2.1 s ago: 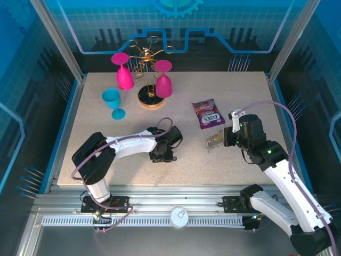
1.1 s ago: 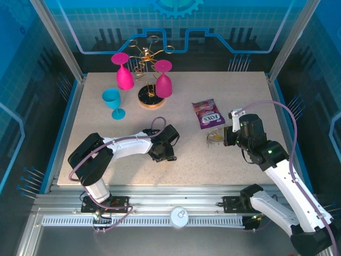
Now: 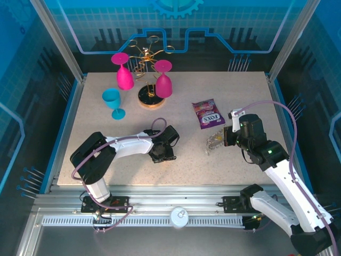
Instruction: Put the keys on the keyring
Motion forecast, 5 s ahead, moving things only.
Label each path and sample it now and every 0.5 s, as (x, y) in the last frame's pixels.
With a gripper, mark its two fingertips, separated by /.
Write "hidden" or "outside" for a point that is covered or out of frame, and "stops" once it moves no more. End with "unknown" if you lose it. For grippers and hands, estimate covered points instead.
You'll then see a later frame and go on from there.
large metal keyring: (216, 140) (216, 139) (215, 138) (215, 138) (208, 141) (196, 146) (183, 150) (178, 153) (177, 156) (175, 158) (173, 159)
key with green tag: hidden hidden hidden hidden hidden hidden (176, 167) (176, 170) (175, 175) (175, 180) (173, 178)
robot's left gripper: (164, 159)/(167, 158) (164, 159)/(165, 159) (161, 160)/(164, 160) (161, 161)/(163, 160) (162, 160)/(162, 160) (166, 141)/(166, 141) (158, 137)/(158, 138) (160, 141)/(160, 141) (164, 144)/(165, 144) (167, 147)/(167, 147) (168, 148)/(168, 148)
robot's right gripper: (226, 128)/(226, 128) (226, 128)/(226, 128) (225, 129)/(226, 128) (225, 129)/(226, 128) (225, 129)/(226, 129) (217, 131)/(217, 131) (188, 139)/(188, 139) (177, 142)/(177, 142) (176, 145)/(176, 145) (175, 149)/(175, 149) (174, 152)/(174, 151)

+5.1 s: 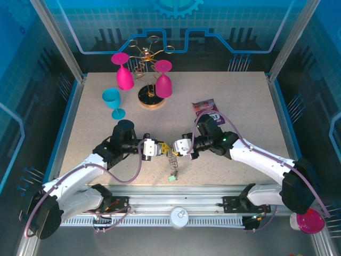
large metal keyring: (173, 159) (171, 158) (171, 158) (172, 157) (171, 157) (172, 155) (171, 153) stops
key with green tag: (172, 178) (173, 174) (173, 174) (173, 175) (174, 173) (177, 170) (173, 168) (165, 168) (167, 173) (168, 172) (169, 171)
robot's left gripper: (168, 148)/(168, 148) (169, 149)/(169, 149) (169, 151)/(169, 152) (168, 150)/(168, 151) (168, 149)/(168, 149) (167, 148)/(167, 148) (166, 146)/(165, 152) (161, 138)/(163, 147) (165, 139)/(167, 146) (166, 142)/(167, 146) (167, 142)/(168, 145)
robot's right gripper: (173, 151)/(173, 151) (173, 150)/(173, 150) (173, 150)/(172, 150) (172, 148)/(172, 148) (172, 145)/(172, 145) (172, 145)/(172, 145) (172, 142)/(172, 142) stops

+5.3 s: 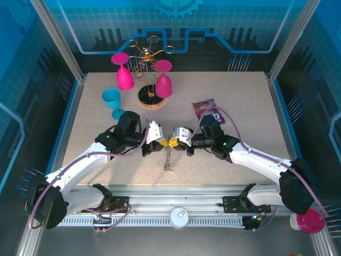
large metal keyring: (168, 153) (164, 145) (160, 141) (156, 145) (153, 149) (153, 149) (156, 147) (156, 148) stops
key with green tag: (170, 170) hidden hidden hidden (146, 158) (145, 159) hidden hidden hidden hidden hidden
robot's left gripper: (167, 144)/(167, 145) (163, 138)/(163, 138) (153, 131)/(154, 131) (153, 139)/(153, 139) (153, 141)/(154, 141) (153, 141)/(154, 141) (155, 140)/(155, 140) (155, 142)/(155, 142) (155, 142)/(155, 142) (155, 141)/(155, 141) (146, 139)/(155, 127)
robot's right gripper: (170, 144)/(170, 143) (175, 139)/(178, 130) (162, 158)/(164, 149) (156, 155)/(161, 146) (153, 151)/(158, 142) (157, 146)/(157, 145) (162, 149)/(165, 143) (161, 151)/(164, 144) (158, 148)/(161, 141) (156, 143)/(157, 141) (157, 143)/(157, 143)

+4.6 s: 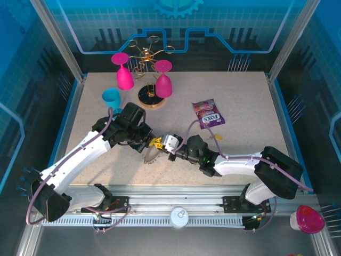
large metal keyring: (154, 151) (157, 150) (161, 152) (166, 154) (170, 156) (170, 154) (172, 153) (172, 153) (172, 151) stops
key with yellow tag: (216, 137) (216, 137) (199, 148) (183, 159) (167, 171) (168, 170) (169, 169) (169, 169) (170, 167) stops
robot's left gripper: (154, 141)/(154, 141) (143, 132)/(153, 123) (158, 136)/(163, 146) (166, 143)/(167, 149) (168, 144)/(168, 148) (168, 146)/(168, 146) (169, 146)/(169, 146) (169, 145)/(169, 146) (169, 143)/(169, 144) stops
robot's right gripper: (156, 142)/(156, 141) (159, 143)/(159, 142) (169, 140)/(169, 139) (171, 145)/(171, 144) (170, 145)/(170, 145) (173, 146)/(173, 138) (174, 146)/(175, 141) (174, 145)/(174, 145) (175, 148)/(177, 140) (174, 149)/(176, 141) (175, 145)/(175, 144)

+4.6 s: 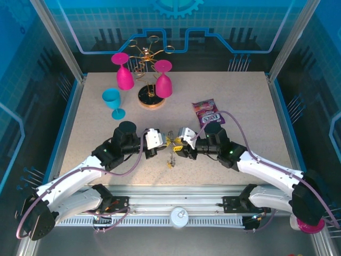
key with yellow tag: (169, 165) (170, 166) (170, 167) (170, 167) (174, 170) stops
robot's left gripper: (170, 142)/(170, 142) (170, 142)/(170, 142) (170, 142)/(170, 142) (171, 144)/(171, 144) (171, 146)/(171, 147) (171, 145)/(171, 149) (171, 148)/(171, 148) stops
robot's right gripper: (173, 148)/(175, 142) (174, 145)/(174, 145) (179, 145)/(180, 138) (174, 145)/(174, 142) (173, 145)/(173, 145) (173, 145)/(173, 145) (172, 147)/(172, 147) (174, 147)/(174, 145) (175, 146)/(175, 146) (174, 148)/(174, 147) (178, 153)/(179, 144)

